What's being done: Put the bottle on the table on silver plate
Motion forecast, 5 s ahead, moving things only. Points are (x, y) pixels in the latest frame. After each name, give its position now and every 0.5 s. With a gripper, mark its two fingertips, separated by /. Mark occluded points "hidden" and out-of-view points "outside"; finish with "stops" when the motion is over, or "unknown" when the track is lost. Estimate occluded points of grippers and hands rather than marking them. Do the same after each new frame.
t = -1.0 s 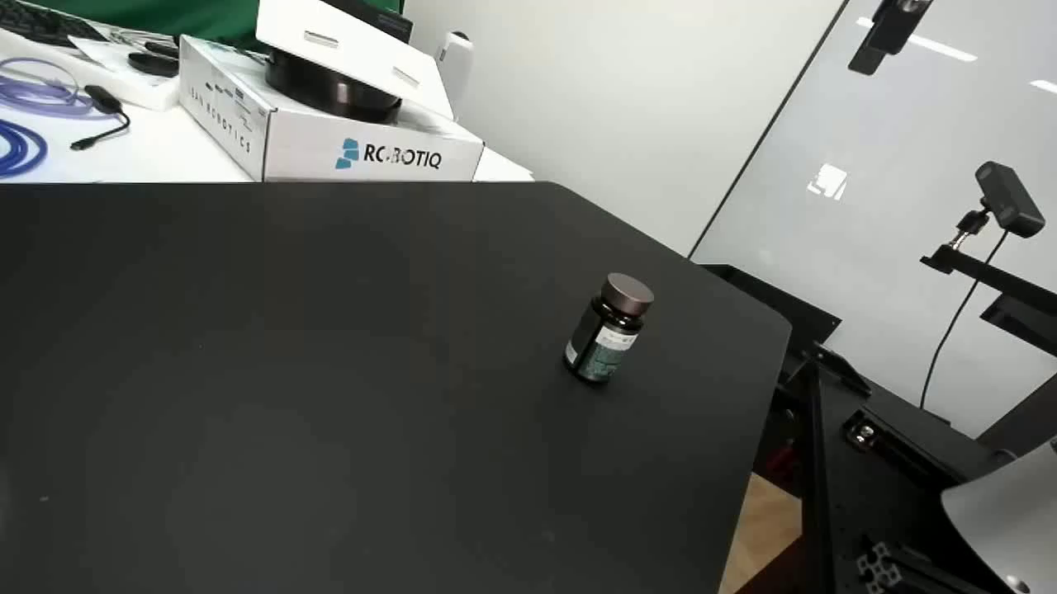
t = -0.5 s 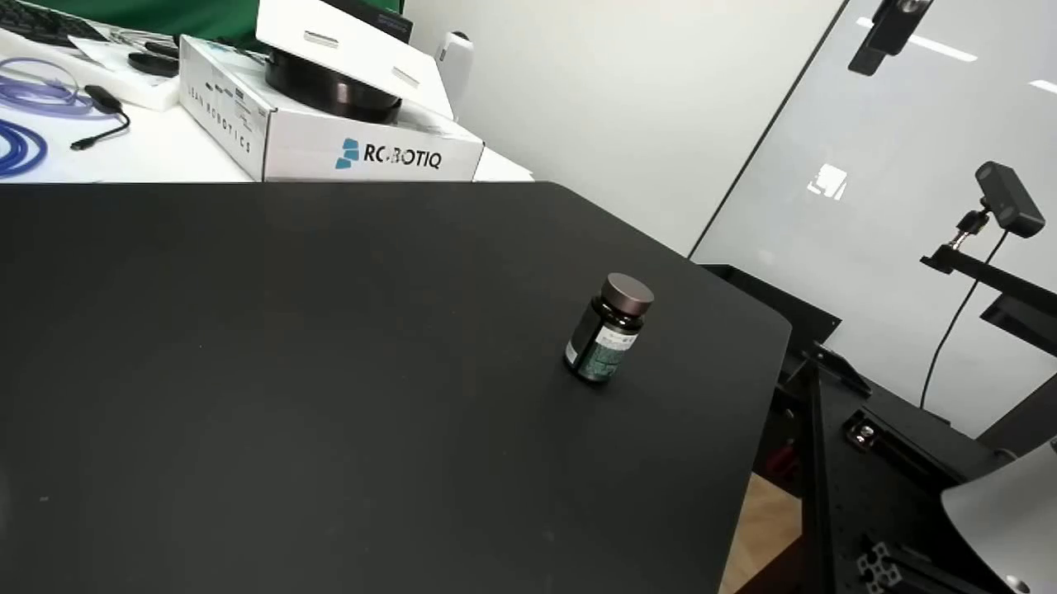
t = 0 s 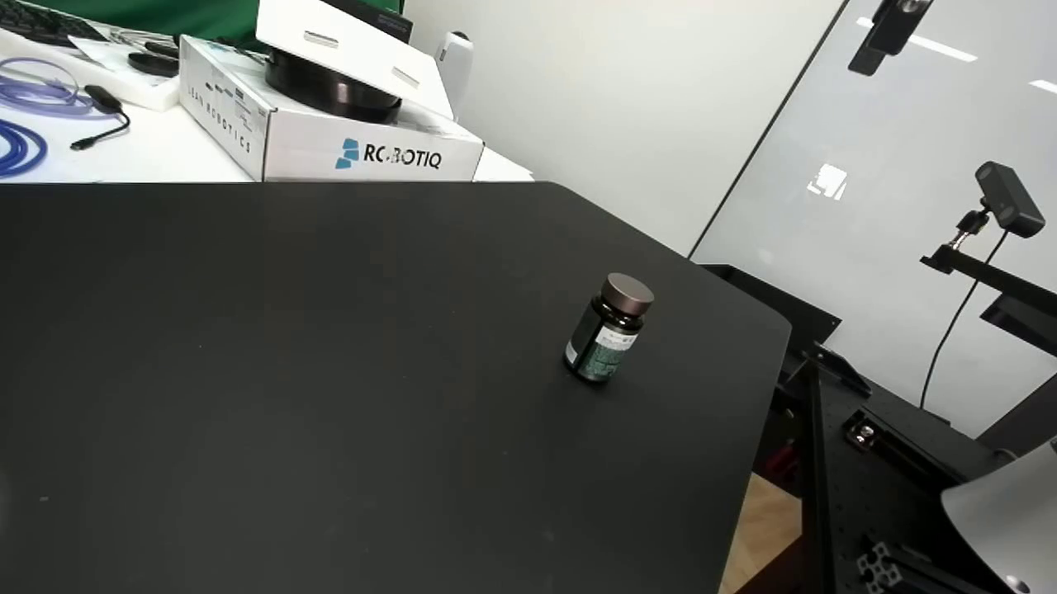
dark bottle with green label: (608, 330) (608, 330) (608, 330) (608, 330) (605, 328) (602, 326) (581, 307) (512, 239) (418, 219) (406, 251) (406, 252)
black two-finger gripper: (861, 71)/(869, 61) (797, 93)/(805, 83) (730, 176)/(739, 162) (666, 258)/(676, 240) (650, 275)/(658, 257) (633, 291)/(639, 275) (605, 284)/(610, 268) (543, 211)/(549, 196) (456, 195)/(464, 177) (439, 228)/(448, 205) (439, 231)/(448, 208)

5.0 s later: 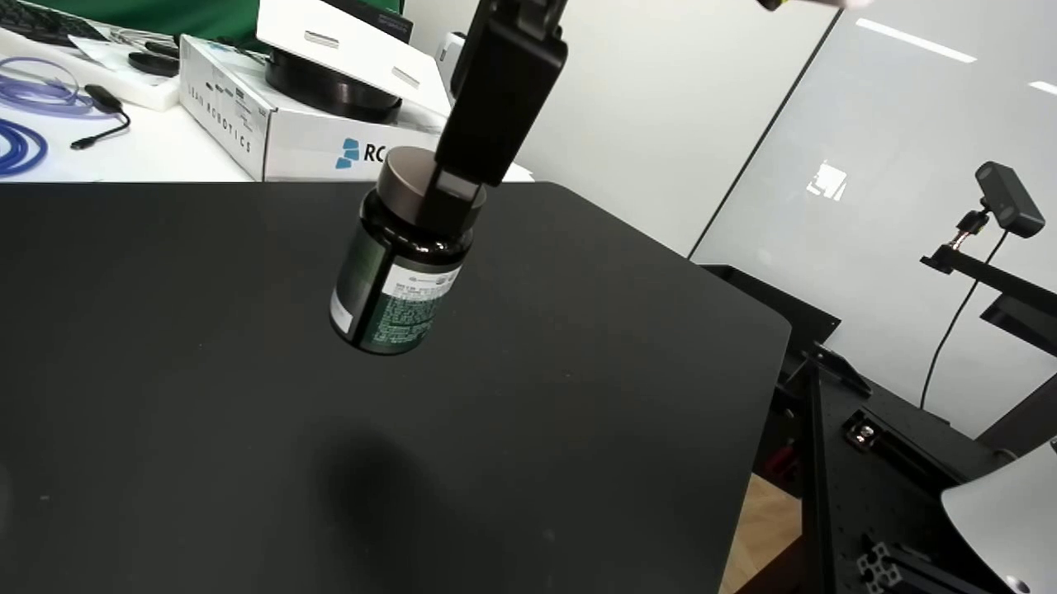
dark bottle with green label: (406, 252) (295, 245) hidden hidden hidden hidden hidden hidden hidden hidden hidden
black two-finger gripper: (439, 231)/(448, 208) (331, 231)/(342, 203) outside outside outside outside outside outside outside outside outside

